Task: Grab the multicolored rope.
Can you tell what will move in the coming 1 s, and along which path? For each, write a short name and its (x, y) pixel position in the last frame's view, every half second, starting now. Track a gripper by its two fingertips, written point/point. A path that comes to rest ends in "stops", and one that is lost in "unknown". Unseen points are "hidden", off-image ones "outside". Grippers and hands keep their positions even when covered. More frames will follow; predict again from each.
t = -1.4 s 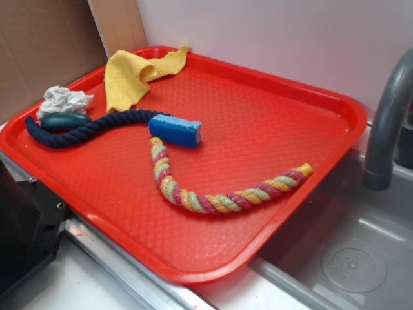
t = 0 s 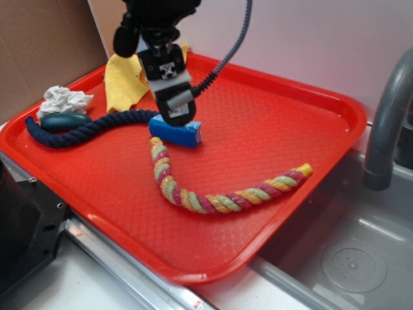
robot's right gripper: (175, 84)/(193, 115) (227, 132)/(230, 178) (238, 174)/(237, 216)

